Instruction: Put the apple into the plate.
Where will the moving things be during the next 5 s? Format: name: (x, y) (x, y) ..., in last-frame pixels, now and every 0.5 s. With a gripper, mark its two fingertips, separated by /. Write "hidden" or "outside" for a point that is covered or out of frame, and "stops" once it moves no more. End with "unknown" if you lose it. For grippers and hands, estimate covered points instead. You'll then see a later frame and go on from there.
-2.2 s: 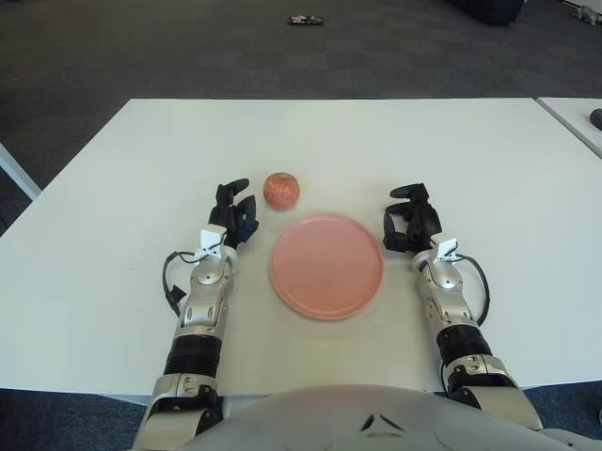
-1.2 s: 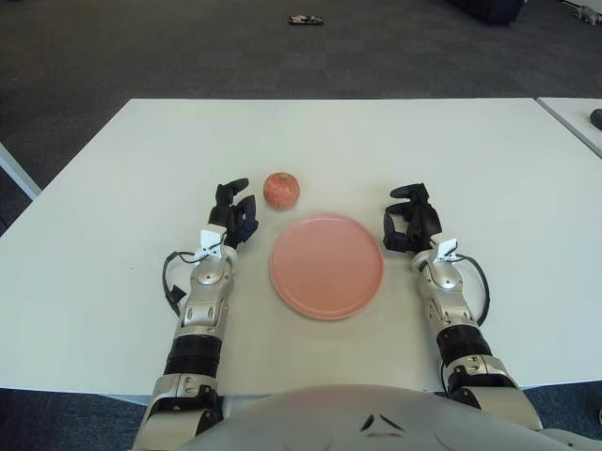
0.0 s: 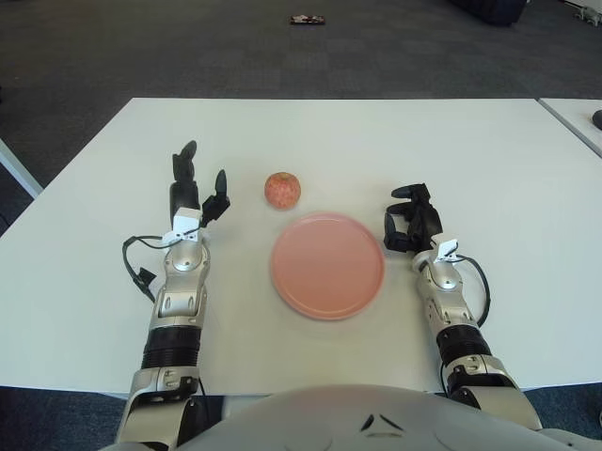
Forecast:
left robot hand: (222, 171)/(194, 142) (232, 159)/(187, 117) (250, 152)/(196, 102) (265, 159)/(219, 109) (280, 167)/(243, 115) (293, 173)/(265, 118) (302, 178)/(282, 117) (303, 184)/(287, 122) (297, 189)/(279, 129) (287, 181)/(264, 127) (284, 176)/(259, 125)

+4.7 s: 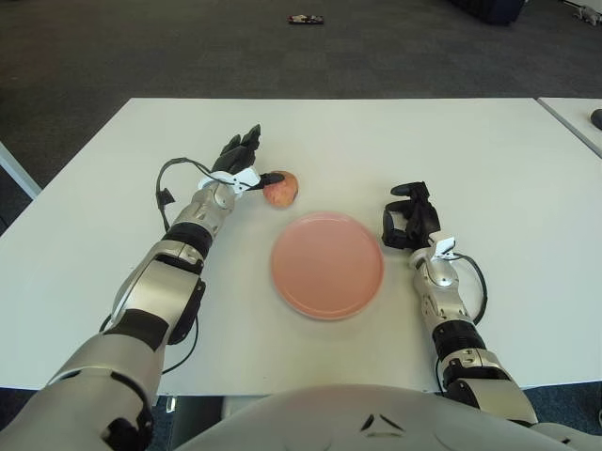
left robot hand: (283, 177)/(259, 125) (284, 176)/(260, 126) (287, 176)/(263, 126) (288, 178)/(266, 129) (290, 179)/(269, 132) (292, 182)/(274, 136) (292, 184)/(275, 136) (292, 186)/(276, 138) (291, 188)/(277, 140) (291, 194)/(279, 151) (290, 204)/(281, 158)

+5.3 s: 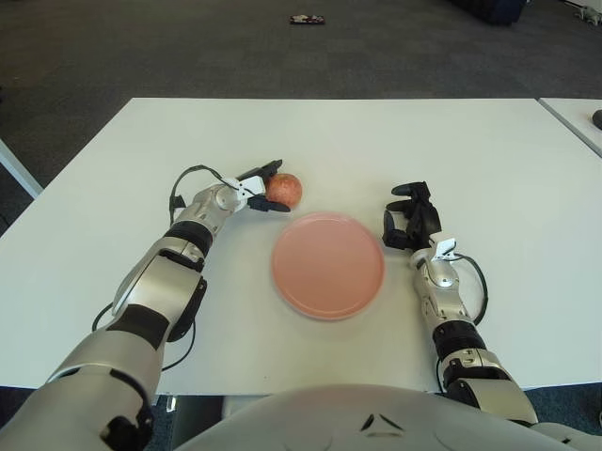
red apple: (284, 191) (284, 192) (285, 192) (286, 192) (288, 193) (290, 190) (292, 186) (294, 186) (295, 187) (289, 178) (280, 152)
left robot hand: (290, 210)/(281, 161) (289, 212)/(284, 161) (290, 212)/(285, 161) (291, 213)/(286, 160) (292, 213)/(288, 160) (297, 212)/(289, 169) (302, 207)/(292, 167) (303, 207)/(295, 167) (304, 207)/(295, 168) (300, 198)/(290, 159) (292, 175)/(282, 132)

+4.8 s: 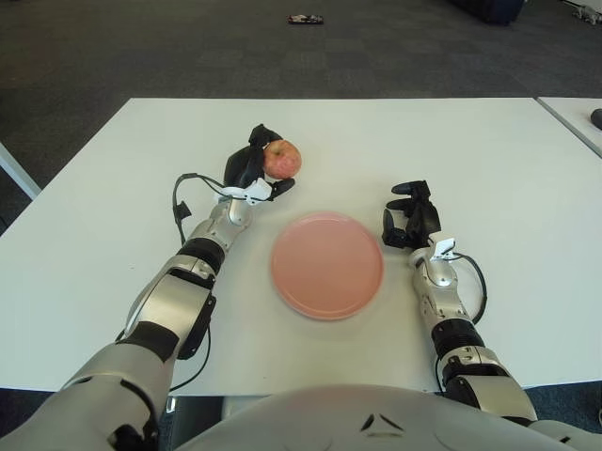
red apple: (281, 160) (277, 137) (290, 151) (315, 181) (318, 194) (322, 210) (321, 224) (323, 234) (325, 243) (327, 247) (330, 242)
left robot hand: (293, 181)/(282, 140) (290, 163)/(281, 116) (299, 178)/(298, 128) (319, 210)/(329, 159) (319, 223)/(334, 174) (320, 238)/(339, 191) (315, 251)/(339, 205) (316, 260)/(342, 215) (317, 270)/(344, 225) (319, 273)/(347, 228) (322, 274)/(354, 218)

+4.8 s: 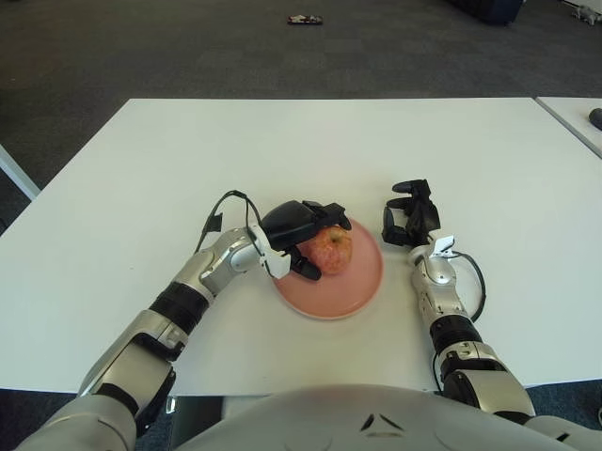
red apple: (329, 250) (330, 230) (327, 234) (324, 237) (329, 242) (335, 248) (333, 249) (329, 250) (333, 256) (329, 254) (326, 252)
left robot hand: (320, 276)/(350, 228) (326, 271)/(360, 202) (318, 248)/(344, 173) (309, 226)/(327, 144) (277, 190)/(273, 122) (238, 151)/(210, 102) (236, 157)/(209, 115) (243, 174)/(224, 136) (250, 185)/(239, 153) (255, 188)/(244, 158) (260, 191)/(250, 163)

